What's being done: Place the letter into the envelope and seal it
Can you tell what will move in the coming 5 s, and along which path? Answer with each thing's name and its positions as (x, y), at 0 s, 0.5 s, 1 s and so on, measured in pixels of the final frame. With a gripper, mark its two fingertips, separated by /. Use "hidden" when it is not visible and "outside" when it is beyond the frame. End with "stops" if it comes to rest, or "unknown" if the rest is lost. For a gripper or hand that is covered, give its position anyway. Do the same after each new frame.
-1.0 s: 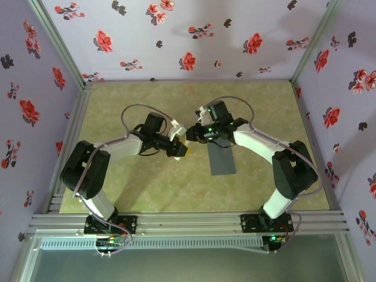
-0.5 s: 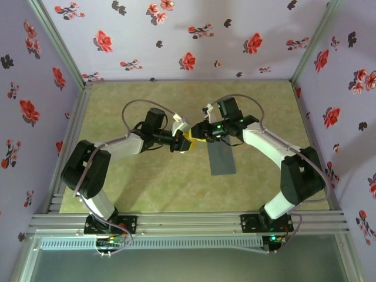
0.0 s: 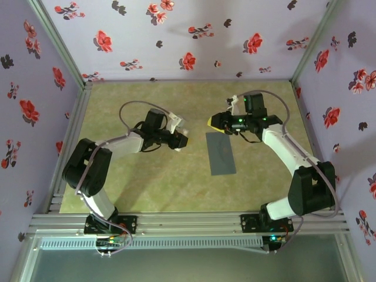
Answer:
white glue stick: (182, 140) (170, 140) (165, 144) (167, 149) (169, 155) stops
robot's left gripper: (187, 139)/(189, 141) (171, 137)/(175, 137) (163, 143)/(168, 142) (166, 152)/(171, 151) (166, 151)/(174, 151) (167, 146)/(176, 145) (128, 108)/(148, 102) (120, 117)/(141, 115) (113, 119)/(134, 119) (108, 124)/(129, 123) (104, 131)/(124, 129)
robot's right gripper: (208, 124)/(212, 126) (209, 126)/(213, 128) (209, 129)/(213, 132) (210, 130)/(213, 133) (210, 130)/(214, 133) (213, 130)/(216, 133) (224, 116)/(236, 125) (249, 106)/(266, 115) (259, 114)/(280, 121) (259, 121)/(281, 125) (258, 127)/(279, 131)

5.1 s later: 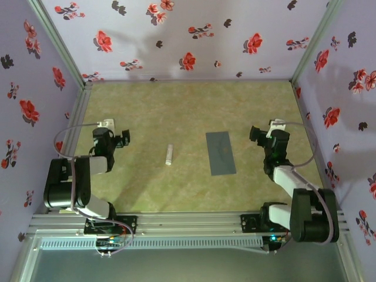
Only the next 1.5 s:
robot's right gripper: (258, 127)/(278, 131) (252, 132)/(271, 135) stops

